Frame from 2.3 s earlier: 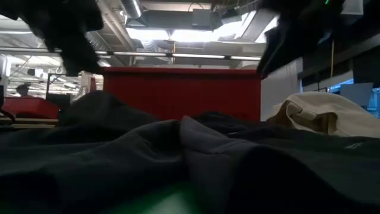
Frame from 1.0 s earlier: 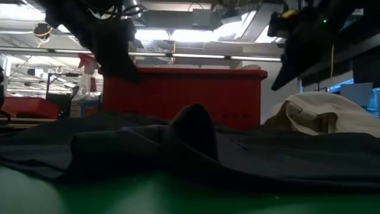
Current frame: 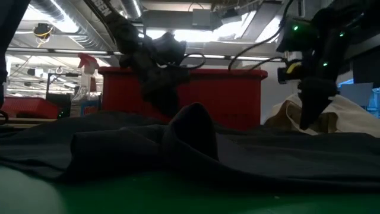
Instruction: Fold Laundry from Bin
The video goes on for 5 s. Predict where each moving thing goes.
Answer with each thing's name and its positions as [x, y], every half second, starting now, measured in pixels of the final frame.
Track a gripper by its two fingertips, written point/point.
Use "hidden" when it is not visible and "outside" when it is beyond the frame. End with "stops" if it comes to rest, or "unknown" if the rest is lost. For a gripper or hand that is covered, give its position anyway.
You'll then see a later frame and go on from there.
dark navy garment: [190, 150] [191, 150] [191, 149] [204, 141] [197, 139] [169, 133] [144, 130] [130, 131] [118, 133] [108, 135] [107, 136]
left gripper: [171, 119]/[175, 117] [174, 125]/[178, 124] [177, 132]/[181, 130] [177, 127]/[181, 125] [162, 111]/[166, 109] [146, 133]/[150, 132] [131, 112]/[135, 111] [118, 104]/[121, 102] [106, 101]/[109, 99] [99, 94]/[102, 92] [99, 102]/[103, 100]
right gripper: [300, 128]/[305, 130] [293, 125]/[298, 125] [286, 121]/[291, 121] [242, 81]/[246, 84] [211, 68]/[214, 71] [180, 58]/[183, 61] [158, 54]/[160, 57] [145, 53]/[150, 61] [133, 53]/[143, 67] [123, 54]/[139, 71] [150, 84]/[160, 92]

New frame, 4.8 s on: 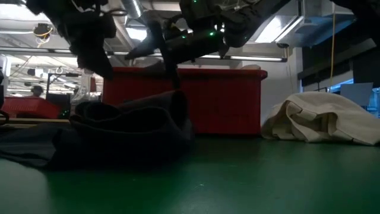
dark navy garment: [107, 136] [105, 135] [98, 134] [98, 132] [98, 132] [98, 132] [92, 130] [90, 124] [91, 125] [95, 125] [104, 130]
left gripper: [109, 80]/[112, 78] [90, 126]/[95, 124] [101, 127]/[105, 125] [112, 98]/[118, 96] [64, 123]/[77, 120] [63, 127]/[70, 126] [45, 105]/[50, 103] [20, 93]/[25, 91] [23, 95]/[27, 94] [29, 95]/[33, 95] [26, 87]/[30, 86]
right gripper: [125, 58]/[141, 72] [178, 116]/[182, 118] [191, 130]/[195, 131] [190, 95]/[193, 97] [190, 96]/[193, 97] [184, 90]/[187, 92] [178, 95]/[181, 98] [180, 101]/[183, 104] [177, 122]/[181, 125] [187, 130]/[191, 133] [182, 128]/[185, 130]

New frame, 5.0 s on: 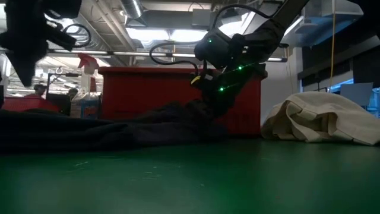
dark navy garment: [104, 130] [104, 130] [107, 130] [108, 131] [126, 137] [157, 147] [165, 151] [165, 151] [165, 150] [157, 144] [149, 137]
left gripper: [26, 87]/[30, 86] [92, 89]/[96, 87] [60, 118]/[65, 116] [70, 115]/[75, 112] [83, 103]/[88, 101] [80, 100]/[85, 99] [84, 96]/[88, 95] [33, 122]/[58, 117] [36, 122]/[42, 120] stops
right gripper: [182, 128]/[185, 130] [163, 102]/[166, 105] [199, 125]/[204, 128] [192, 102]/[196, 105] [212, 89]/[219, 92] [268, 103]/[282, 108] [235, 67]/[238, 68] [256, 108]/[262, 109] [253, 108]/[258, 109] [244, 101]/[248, 103] [235, 95]/[239, 96]

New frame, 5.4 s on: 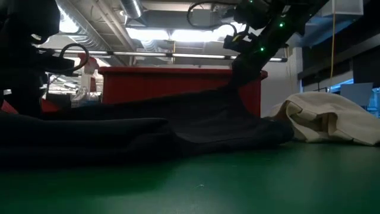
dark navy garment: [142, 131] [141, 134] [142, 136] [149, 135] [159, 134] [163, 133] [163, 133] [161, 133] [153, 133] [144, 133] [153, 128]
left gripper: [33, 122]/[39, 121] [64, 102]/[69, 101] [71, 109]/[76, 107] [75, 127]/[79, 125] [125, 101]/[129, 98] [158, 115]/[162, 113] [166, 131]/[170, 129] [166, 132]/[170, 129] [165, 132]/[170, 130] [165, 132]/[169, 130] [173, 132]/[177, 130]
right gripper: [227, 90]/[232, 92] [228, 91]/[232, 93] [240, 108]/[244, 110] [259, 123]/[264, 125] [266, 101]/[270, 104] [273, 110]/[278, 112] [269, 123]/[284, 127] [265, 127]/[288, 132] [262, 129]/[280, 134] [256, 128]/[265, 133] [250, 97]/[256, 101]

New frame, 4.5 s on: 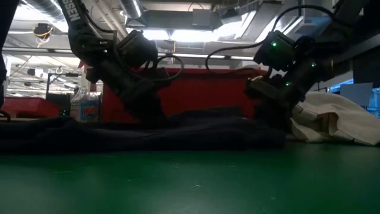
dark navy garment: [144, 133] [153, 128] [160, 128] [164, 130] [165, 130] [148, 130] [126, 129] [121, 129] stops
left gripper: [165, 132]/[169, 130] [173, 132]/[177, 130] [177, 133]/[181, 130] [178, 129]/[182, 127] [155, 122]/[159, 120] [109, 132]/[114, 130] [145, 87]/[149, 85] [169, 83]/[173, 81] [185, 93]/[189, 90] [202, 102]/[205, 99] [191, 120]/[195, 118]
right gripper: [256, 128]/[265, 133] [250, 97]/[256, 101] [263, 99]/[267, 102] [274, 103]/[279, 109] [259, 79]/[266, 91] [257, 90]/[261, 98] [251, 98]/[255, 101] [244, 103]/[248, 107] [236, 108]/[242, 114] [229, 113]/[235, 122] [215, 114]/[238, 132]

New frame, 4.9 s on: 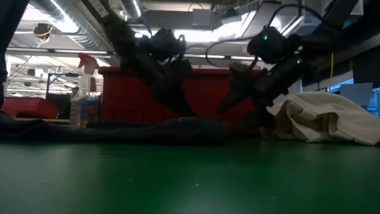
dark navy garment: [119, 131] [121, 131] [121, 131] [123, 131] [137, 127] [153, 121] [184, 118] [227, 118] [210, 115] [194, 117] [181, 122]
left gripper: [192, 118]/[197, 116] [186, 129]/[191, 126] [185, 131]/[189, 128] [183, 125]/[187, 123] [178, 126]/[182, 124] [172, 130]/[176, 128] [155, 131]/[160, 129] [135, 130]/[140, 128] [153, 132]/[157, 129] [156, 132]/[160, 130] [150, 111]/[154, 109]
right gripper: [217, 113]/[239, 131] [207, 117]/[233, 137] [207, 120]/[229, 139] [216, 123]/[226, 135] [219, 106]/[225, 115] [219, 84]/[225, 91] [237, 74]/[243, 77] [267, 77]/[273, 79] [223, 70]/[228, 74] [196, 75]/[200, 80] [178, 62]/[187, 76]

